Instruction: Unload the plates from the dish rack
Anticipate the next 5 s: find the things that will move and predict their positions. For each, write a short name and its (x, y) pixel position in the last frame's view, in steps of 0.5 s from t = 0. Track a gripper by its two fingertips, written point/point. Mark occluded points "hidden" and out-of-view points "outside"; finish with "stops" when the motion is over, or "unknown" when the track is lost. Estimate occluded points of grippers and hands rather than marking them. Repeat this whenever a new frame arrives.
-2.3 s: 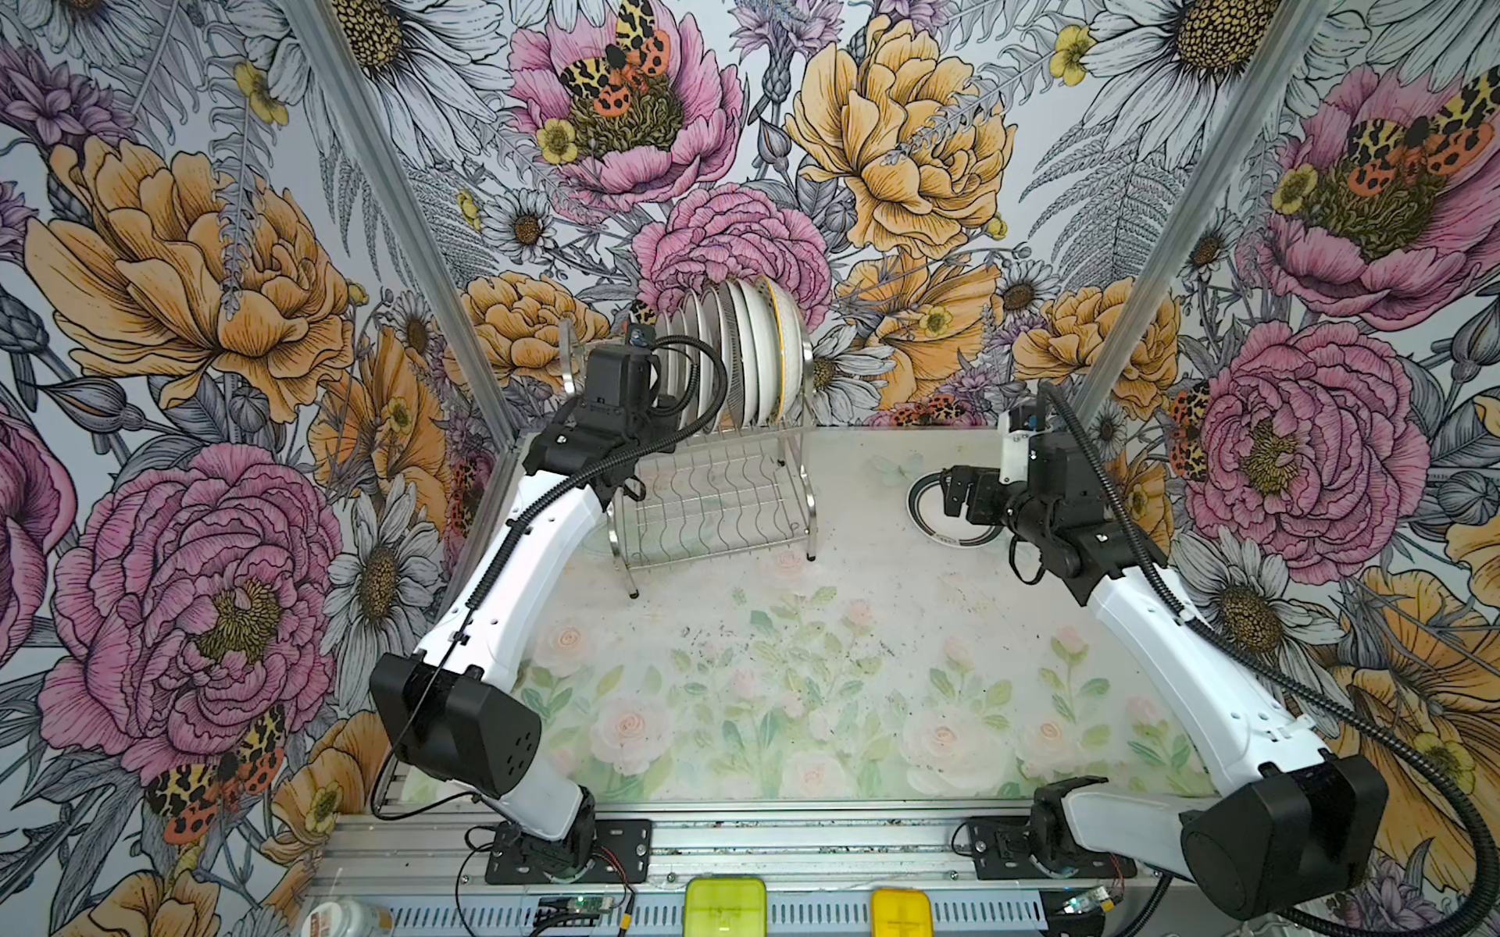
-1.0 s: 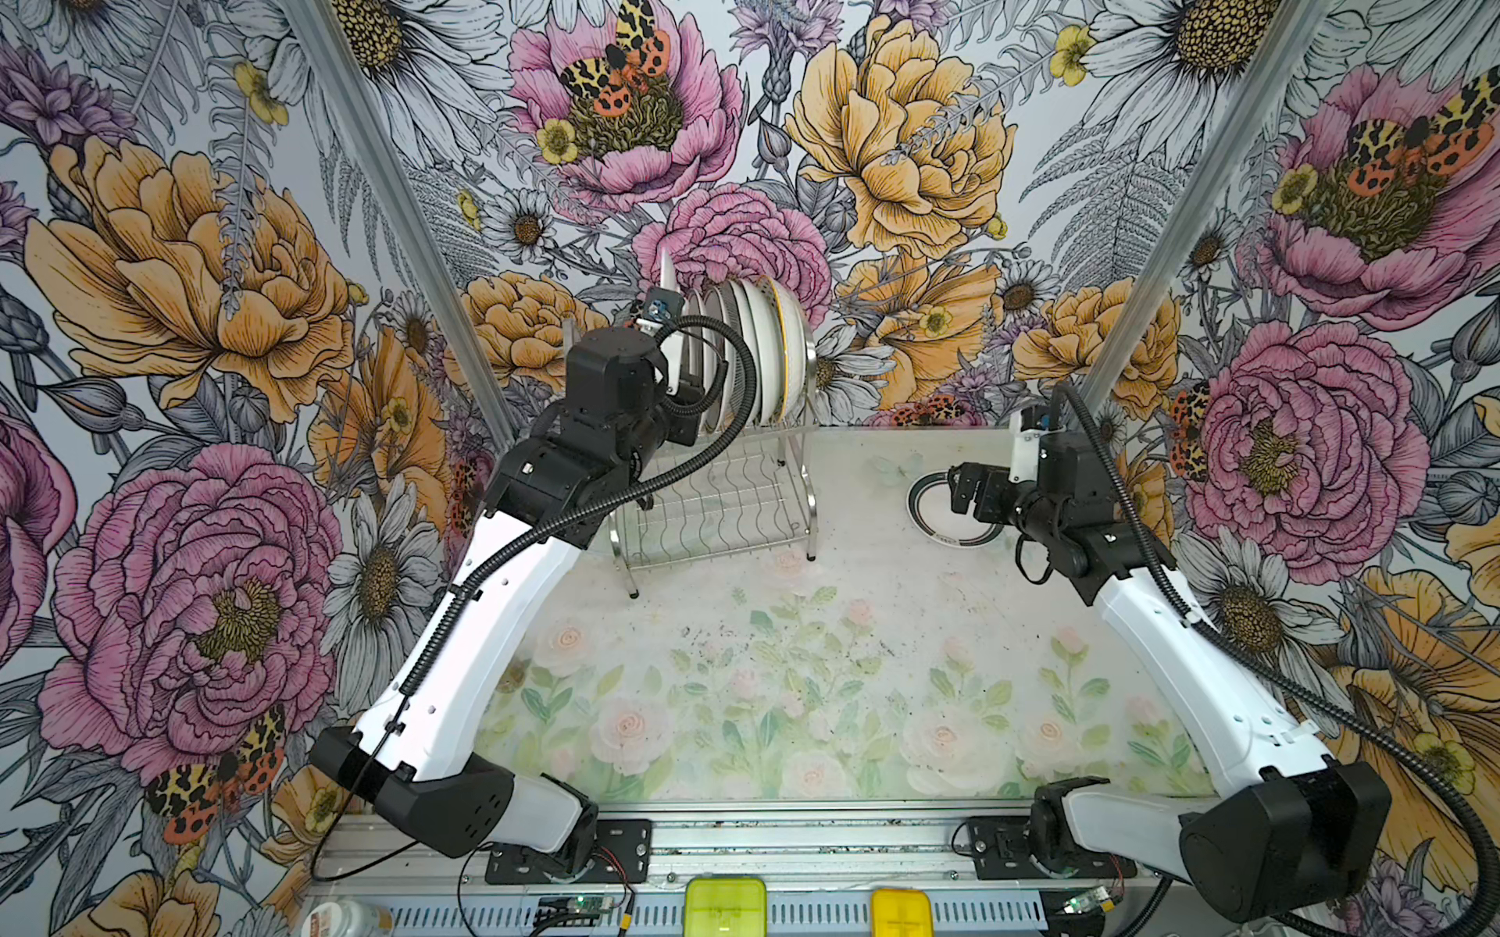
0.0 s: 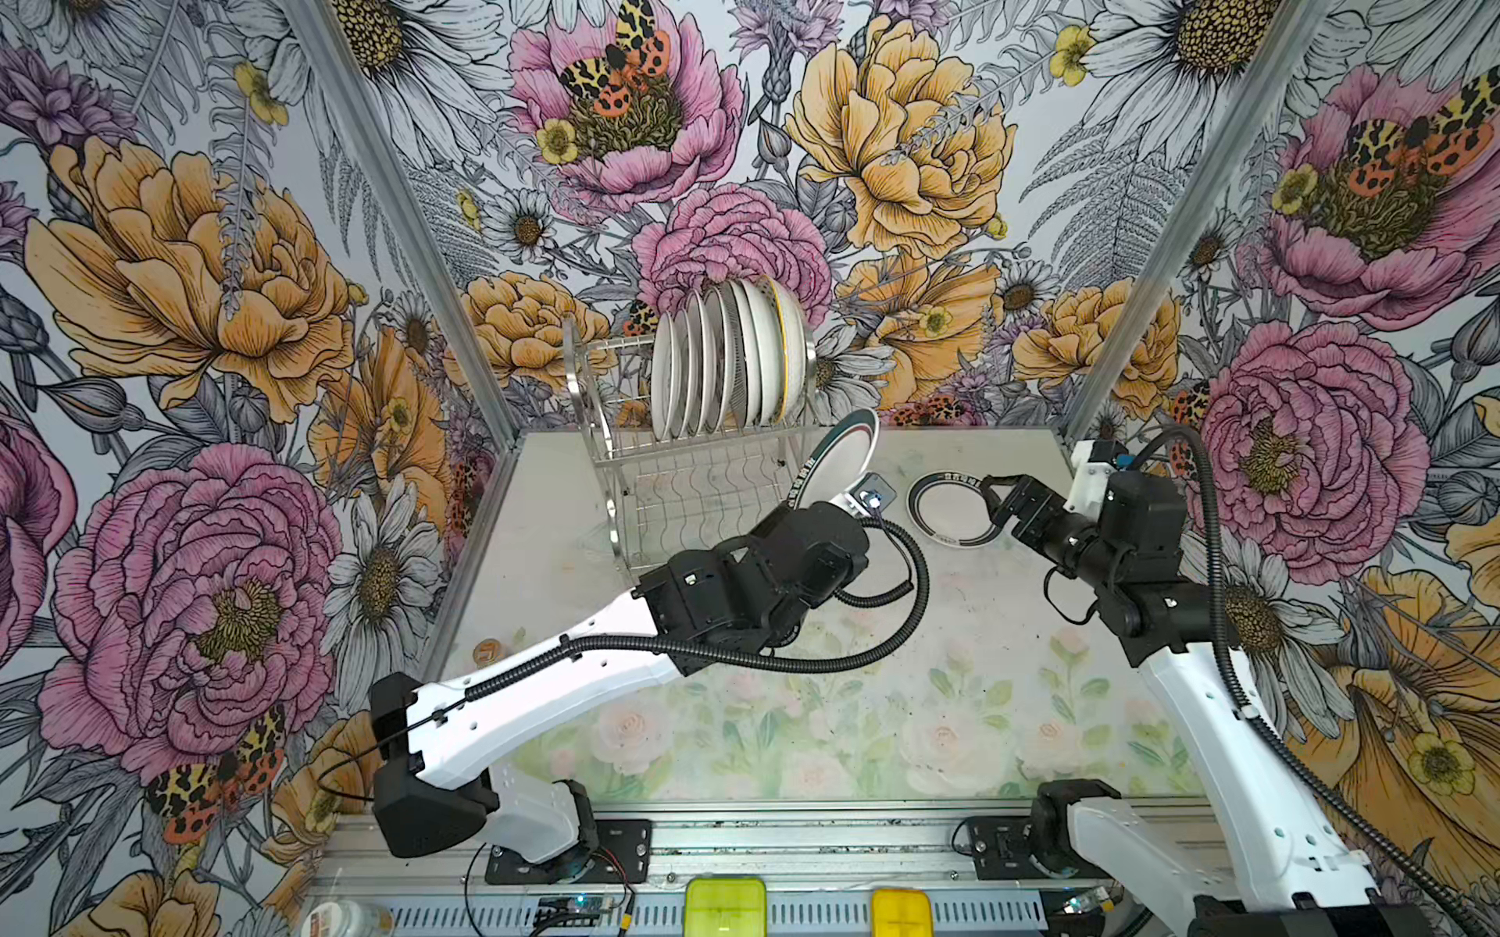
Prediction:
white plate with green and red rim: (834, 466) (846, 532) (846, 525) (840, 523) (845, 522) (856, 514) (865, 512) (872, 508) (906, 484) (970, 456) (1010, 468)
robot's left gripper: (817, 514)/(823, 519) (832, 566)/(835, 572) (834, 561)/(837, 566) (829, 555)/(832, 560) (828, 554)/(831, 560) (843, 547)/(844, 552) (843, 537)/(844, 542) (841, 531)/(846, 546) (828, 511)/(844, 542) (792, 494)/(826, 530) (700, 490)/(759, 518)
robot's right gripper: (984, 482)/(1025, 510) (948, 488)/(972, 513) (896, 487)/(919, 511) (895, 489)/(917, 512) (898, 485)/(917, 505) (877, 495)/(891, 511) (882, 509)/(885, 514) (889, 509)/(892, 513) (927, 490)/(930, 494) (990, 460)/(993, 464) (1031, 470)/(1034, 474)

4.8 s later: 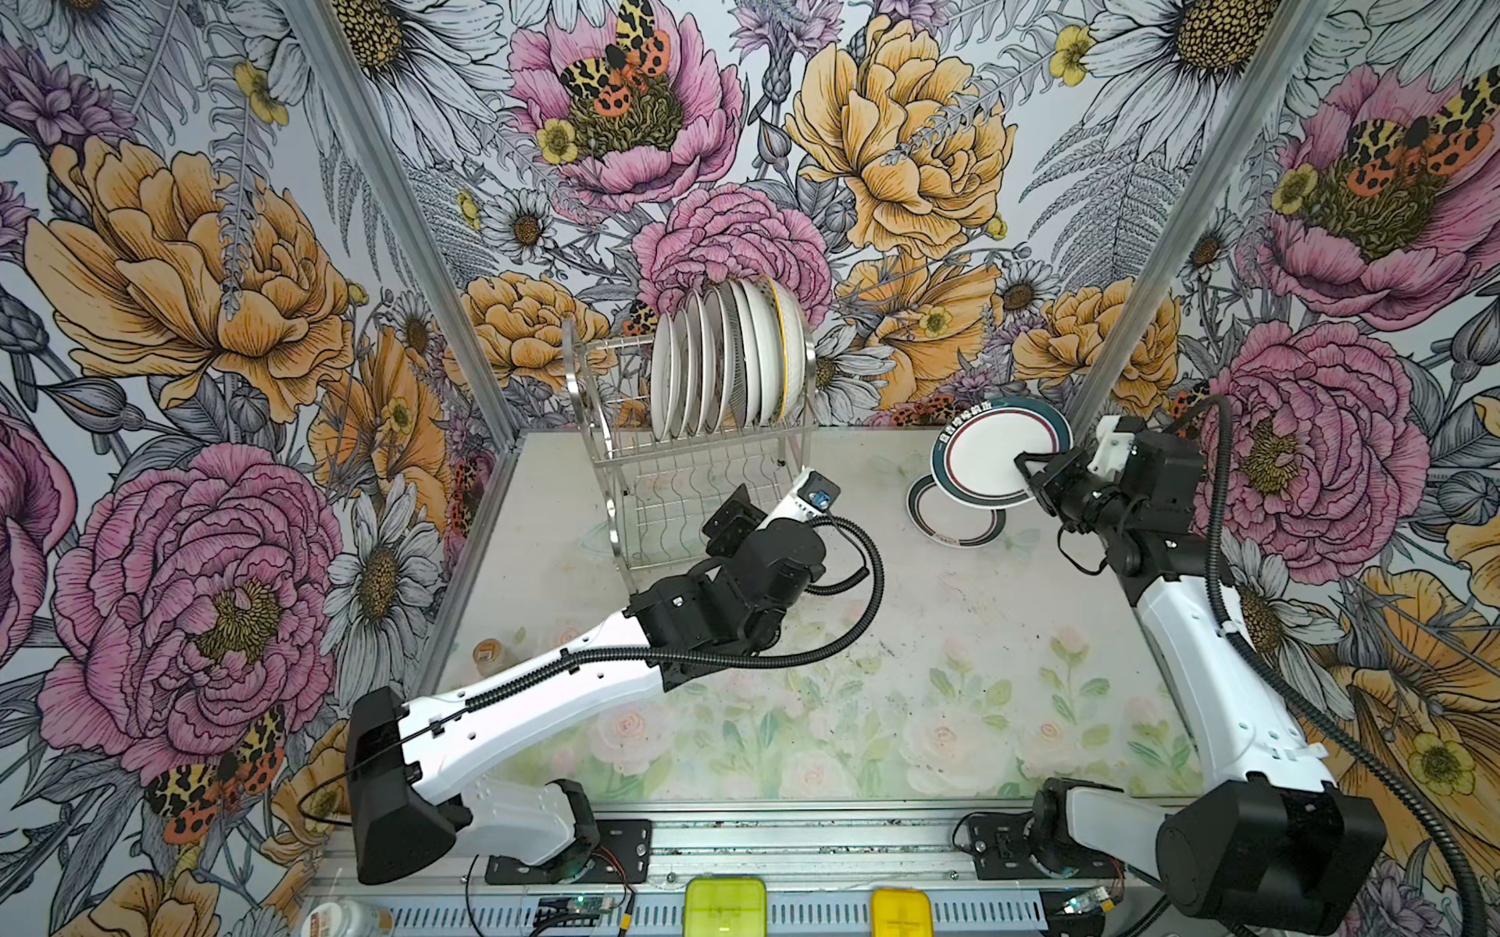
white plate with green and red rim: (1003, 452) (1017, 487) (1003, 499) (991, 492) (982, 492) (978, 496) (974, 500) (969, 502) stops
robot's left gripper: (742, 489)/(791, 521) (685, 494)/(747, 517) (672, 498)/(738, 514) (668, 503)/(736, 516) (660, 507)/(728, 519) (657, 508)/(726, 519) (658, 508)/(727, 520) (658, 511)/(727, 522) (657, 515)/(726, 527) (653, 517)/(722, 528) (645, 520)/(715, 527)
robot's right gripper: (1020, 458)/(1023, 463) (1032, 493)/(1035, 498) (1017, 504)/(1020, 509) (1004, 495)/(1007, 500) (994, 494)/(997, 499) (989, 499)/(996, 509) (987, 503)/(999, 518) (986, 509)/(1002, 527) (984, 515)/(1005, 535) (976, 516)/(1002, 540) (967, 509)/(1005, 540)

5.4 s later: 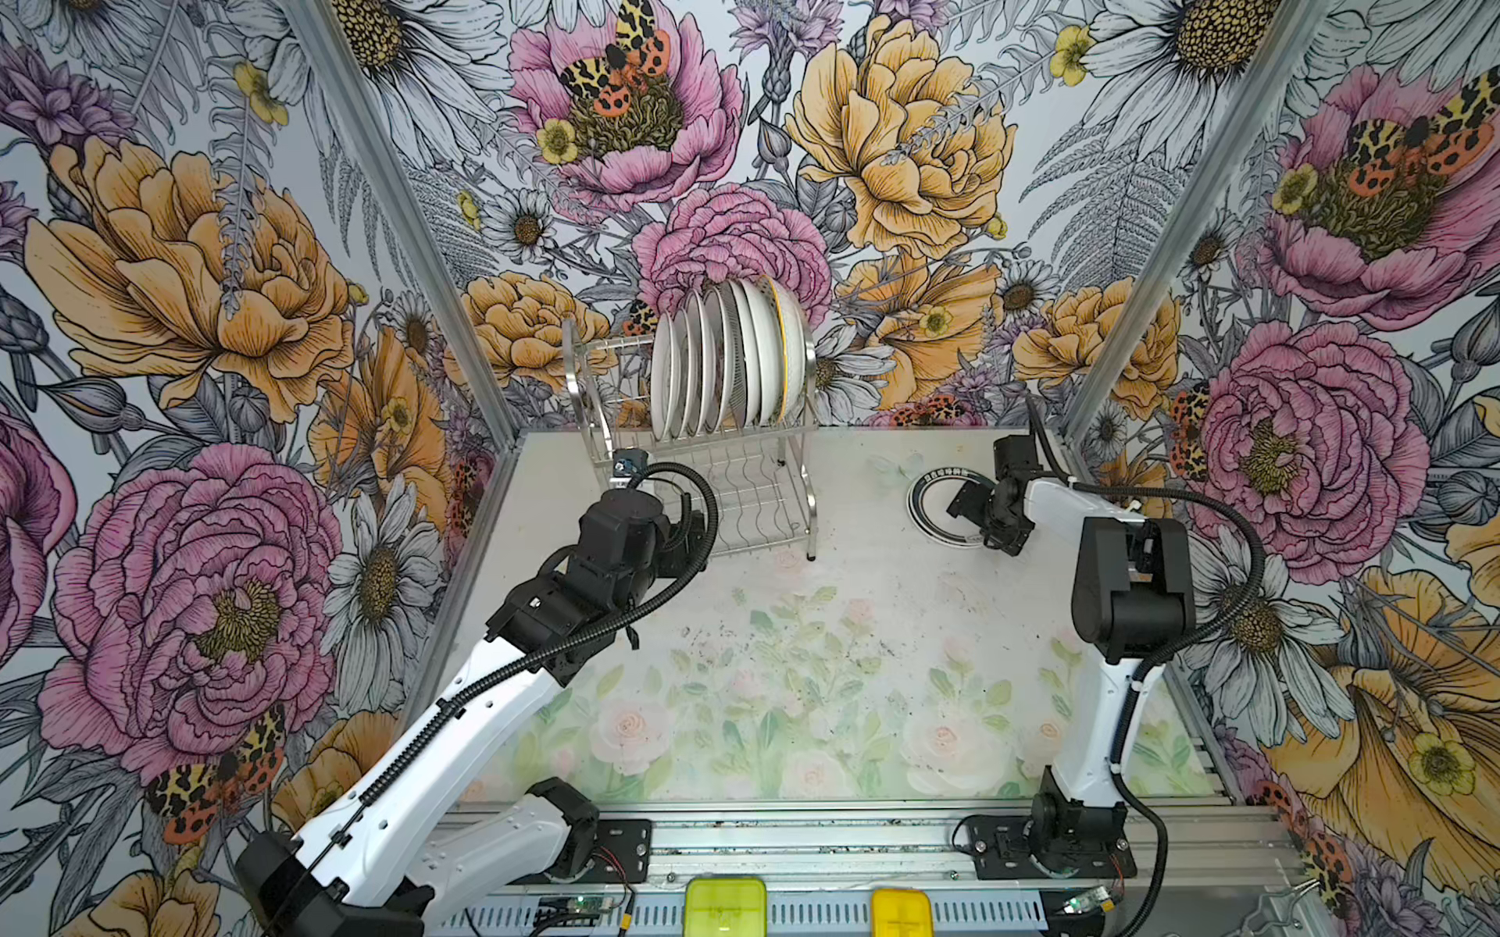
robot's left gripper: (625, 516)/(697, 516) (593, 514)/(666, 504) (587, 470)/(664, 458) (607, 420)/(680, 416) (620, 409)/(670, 412) (634, 415)/(673, 418) (645, 409)/(677, 412) (656, 402)/(679, 406) (657, 397)/(670, 400) stops

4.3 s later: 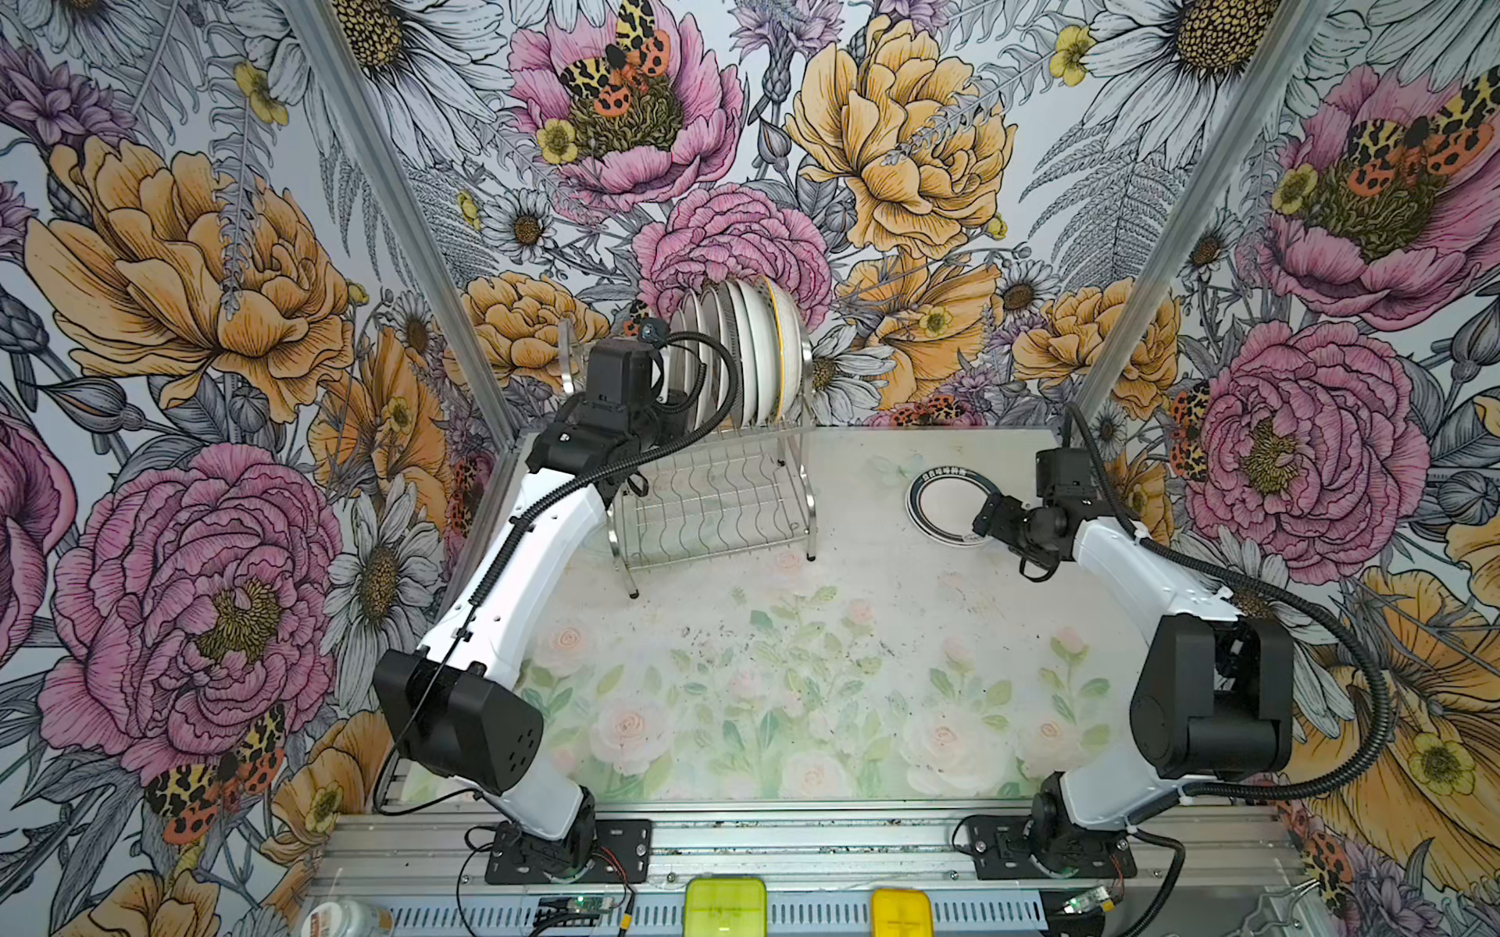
white plate with thin dark rim and central characters: (659, 377) (659, 377) (651, 368) (654, 352) (664, 341) (744, 393) (821, 488) (868, 531) (878, 528) (885, 507) (898, 500)
robot's left gripper: (660, 398)/(668, 399) (661, 398)/(668, 399) (656, 391)/(663, 392) (641, 384)/(648, 385) (665, 377)/(673, 380) (742, 444)/(750, 448) (812, 526)/(817, 531) (855, 562)/(858, 567) (866, 553)/(867, 558) (870, 532)/(871, 536) (883, 527)/(884, 532)
robot's right gripper: (977, 522)/(1022, 546) (976, 521)/(1020, 544) (978, 516)/(1022, 539) (978, 513)/(1023, 536) (979, 506)/(1027, 531) (990, 488)/(1034, 520) (986, 489)/(1013, 523) (955, 473)/(973, 501) (921, 481)/(941, 505) (923, 491)/(941, 509) (925, 501)/(936, 512)

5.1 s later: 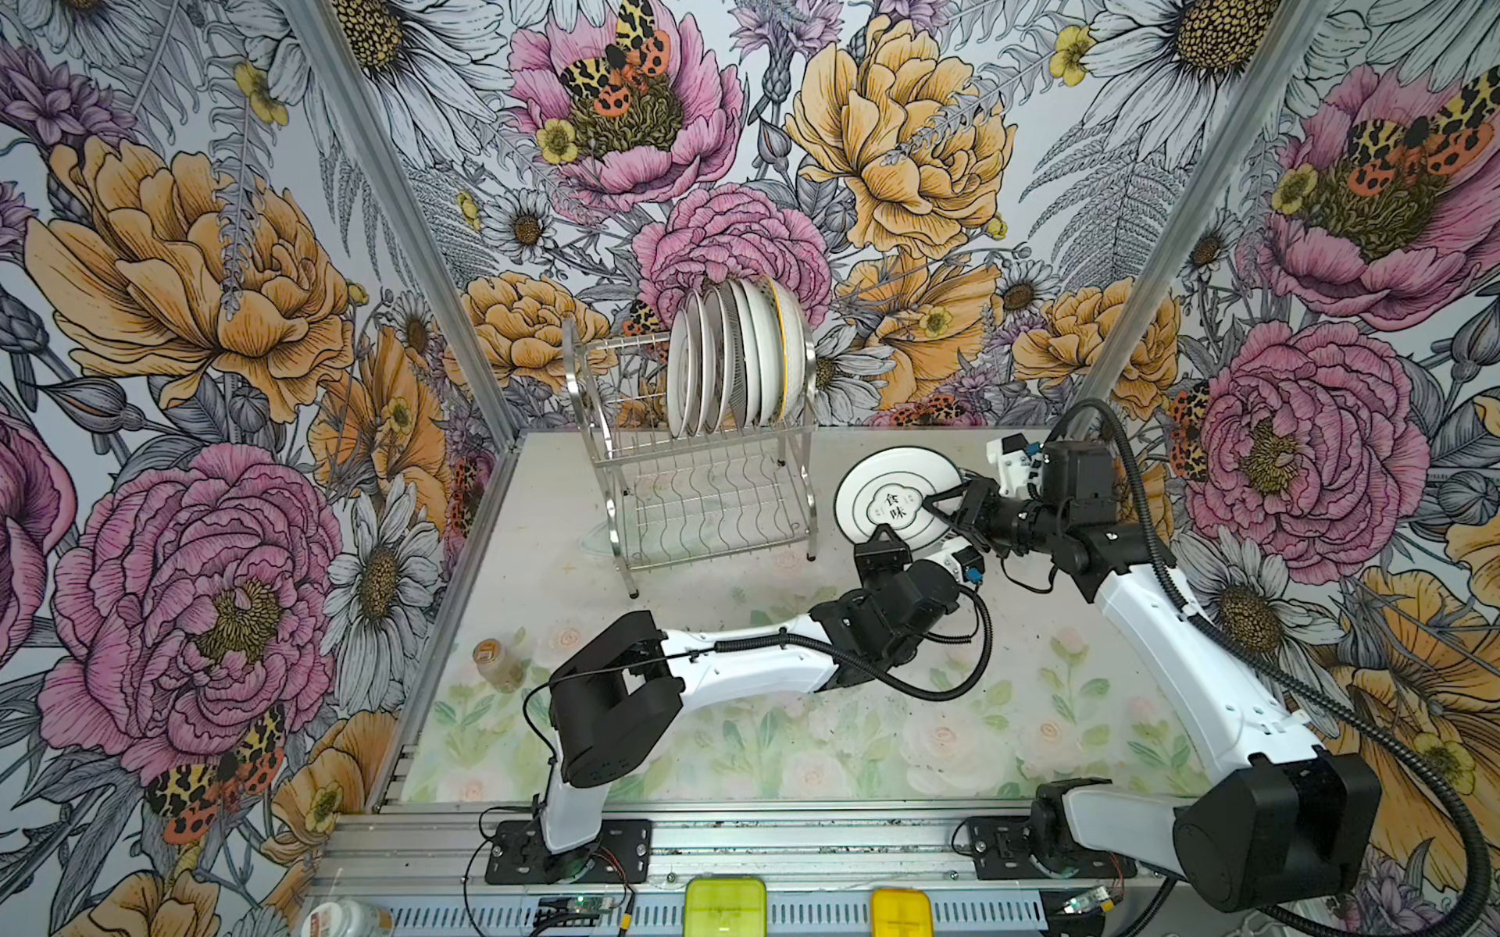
white plate with thin dark rim and central characters: (900, 499) (902, 499) (917, 488) (953, 465) (986, 463) (989, 486) (982, 493) (977, 497) (969, 501) stops
robot's left gripper: (884, 525)/(885, 530) (888, 526)/(889, 531) (883, 512)/(891, 538) (827, 465)/(859, 506) (712, 442)/(772, 472) (659, 458)/(728, 471) (656, 462)/(727, 472) stops
robot's right gripper: (925, 502)/(936, 512) (932, 508)/(935, 511) (940, 505)/(942, 507) (991, 470)/(993, 473) (1015, 464)/(1017, 467) (1006, 497)/(1008, 500) (999, 504)/(1001, 507) (989, 506)/(994, 515) (977, 515)/(991, 535) (976, 520)/(999, 544) (978, 525)/(1009, 551)

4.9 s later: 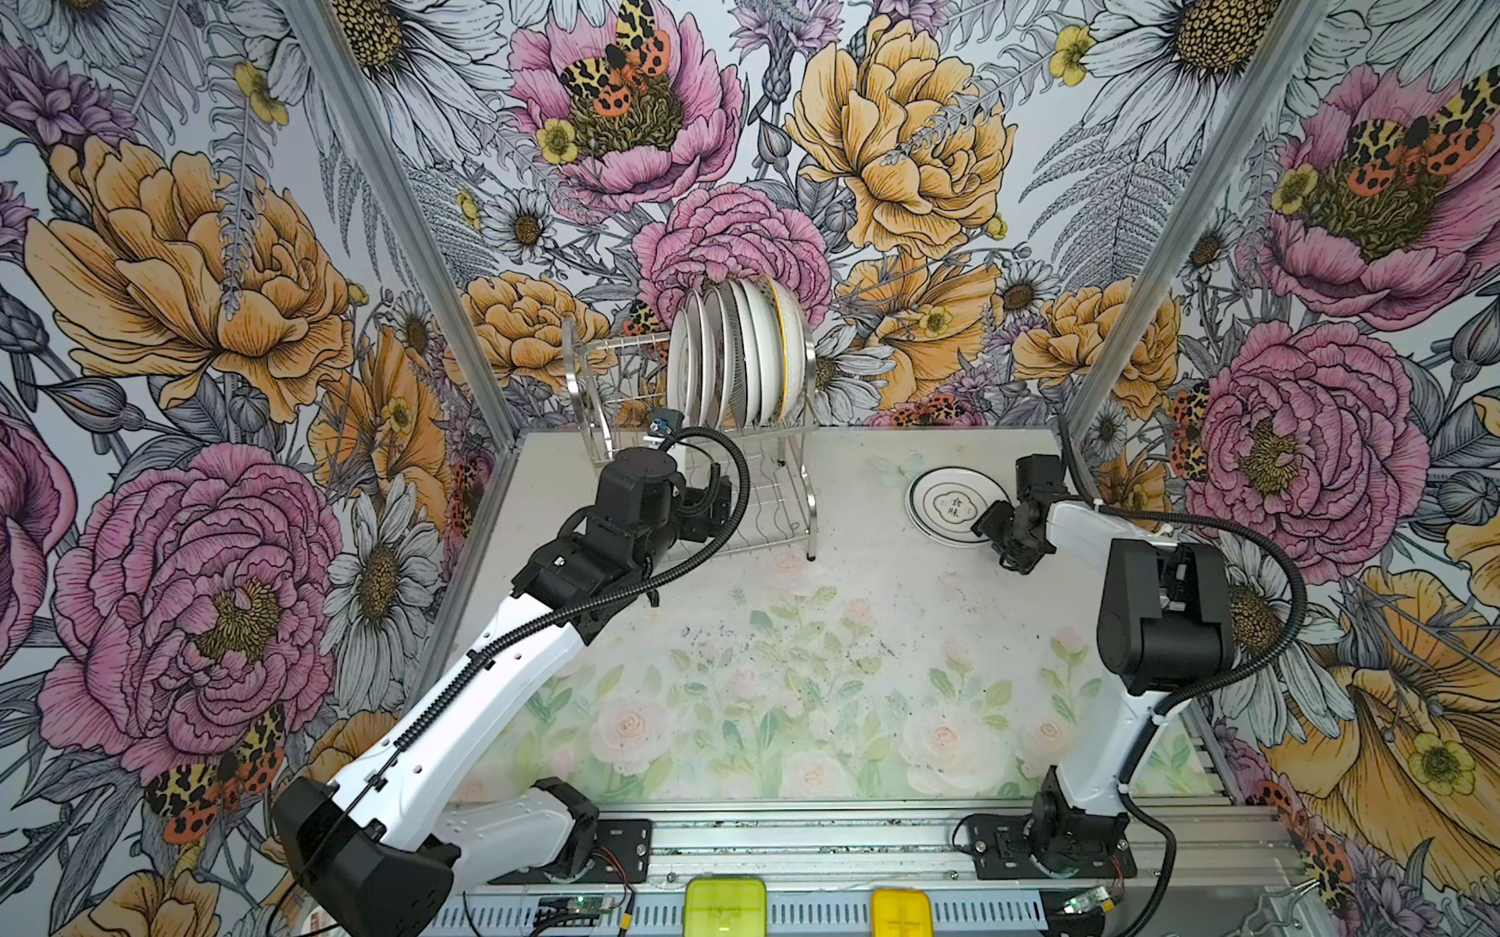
robot's left gripper: (655, 471)/(725, 482) (646, 470)/(718, 479) (624, 471)/(696, 474) (608, 458)/(682, 457) (607, 444)/(682, 445) (596, 426)/(671, 426) (609, 421)/(682, 423) (625, 416)/(692, 422) (635, 418)/(688, 424) (639, 411)/(688, 417) (650, 407)/(695, 415)
robot's right gripper: (979, 531)/(1009, 557) (974, 504)/(1008, 530) (970, 505)/(1008, 530) (960, 503)/(999, 524) (970, 511)/(1011, 530) (975, 501)/(1016, 519) (979, 511)/(1019, 529) (985, 520)/(1025, 538) (986, 504)/(1026, 524) stops

